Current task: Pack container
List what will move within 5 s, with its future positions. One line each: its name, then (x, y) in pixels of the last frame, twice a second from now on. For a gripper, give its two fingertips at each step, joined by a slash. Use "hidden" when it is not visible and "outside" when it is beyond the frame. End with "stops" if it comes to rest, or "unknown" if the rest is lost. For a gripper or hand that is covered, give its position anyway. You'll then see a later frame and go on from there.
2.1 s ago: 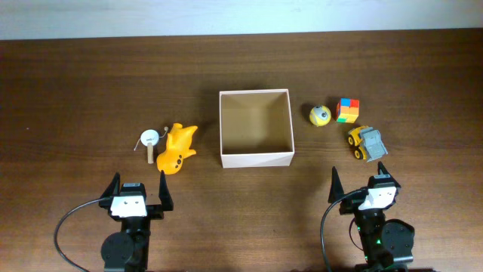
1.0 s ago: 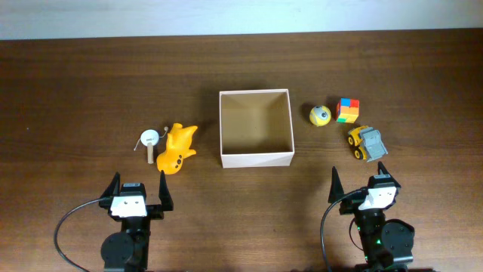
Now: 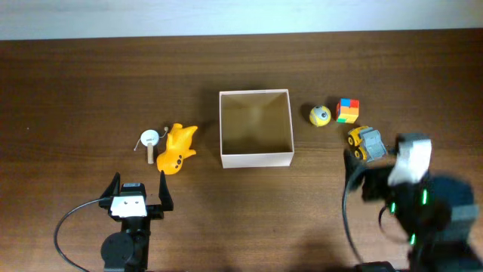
multicolored puzzle cube: (348, 110) (348, 110) (348, 110) (348, 110) (348, 110) (348, 110) (348, 110) (349, 109) (353, 105) (343, 96) (309, 78)
robot's right gripper: (345, 148)/(390, 143) (313, 98)/(349, 96) (314, 107)/(348, 107) (333, 97)/(368, 100) (333, 104)/(366, 107) (330, 106)/(362, 109) (330, 109)/(359, 112) (342, 111)/(361, 114) (345, 112)/(360, 114) (350, 93)/(365, 95) (315, 67)/(326, 67)

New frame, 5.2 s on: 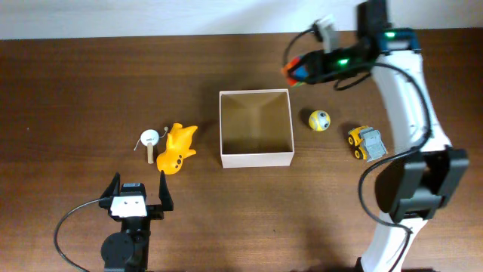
multicolored puzzle cube: (296, 71) (257, 101) (266, 112) (277, 113) (276, 117) (272, 122) hidden hidden hidden hidden hidden
robot's right gripper: (283, 76)/(293, 74) (243, 111)/(259, 105) (257, 117)/(273, 115) (270, 108)/(286, 108) (264, 107)/(291, 106) (257, 120)/(261, 119) (257, 143)/(257, 143) (267, 128)/(267, 128) (276, 121)/(276, 121) (272, 125)/(272, 125) (253, 114)/(253, 114)

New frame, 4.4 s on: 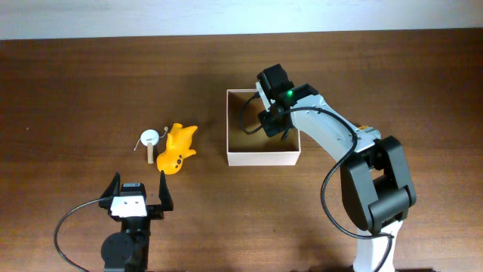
multicolored puzzle cube: hidden hidden hidden (279, 113) (280, 113) (286, 113) stops
robot's right gripper: (274, 123)/(274, 123) (252, 116)/(252, 116) (262, 108)/(262, 108) (265, 109)/(265, 109) (264, 108)/(264, 108) (273, 109)/(273, 109) (263, 112)/(273, 105) (276, 88)/(276, 88) (318, 86)/(318, 86) (312, 95)/(312, 95) (304, 93)/(304, 93)

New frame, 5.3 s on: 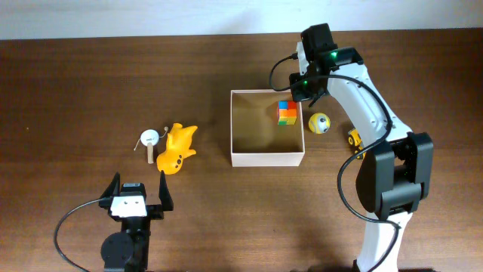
yellow and grey toy truck: (368, 144) (368, 144) (368, 144) (368, 143) (368, 143) (368, 143) (367, 143) (366, 140) (362, 125) (357, 110) (314, 96)
robot's right gripper: (301, 93)/(301, 93) (305, 95)/(329, 90) (349, 110)/(380, 108) (349, 138)/(379, 137) (360, 144)/(389, 143) (356, 139)/(384, 137) (352, 147)/(376, 145) (355, 145)/(371, 143) (346, 136)/(361, 136) (346, 112)/(360, 113) (315, 92)/(323, 92)

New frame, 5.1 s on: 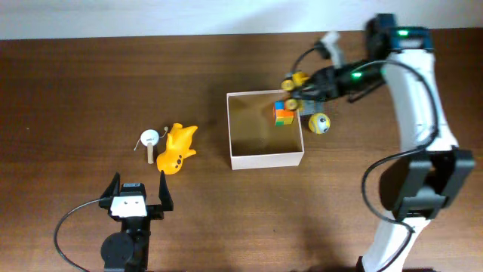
yellow and grey toy truck: (303, 94) (256, 102) (254, 109) (253, 118) (250, 124) (246, 124) stops
robot's right gripper: (299, 94)/(306, 92) (243, 107)/(256, 102) (246, 106)/(262, 104) (241, 117)/(257, 116) (240, 124)/(255, 122) (234, 123)/(253, 121) (234, 123)/(253, 121) (242, 117)/(255, 115) (256, 120)/(258, 120) (256, 122)/(257, 122) (251, 123)/(251, 123)

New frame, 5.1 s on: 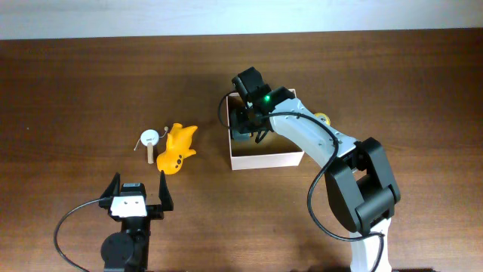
robot's right gripper: (250, 123)/(250, 123) (245, 121)/(260, 119) (249, 120)/(264, 118) (244, 100)/(260, 98) (303, 94)/(325, 97) (312, 114)/(333, 119) (311, 126)/(327, 129) (313, 123)/(327, 125) (288, 90)/(302, 89) (246, 114)/(259, 108) (244, 119)/(263, 111)

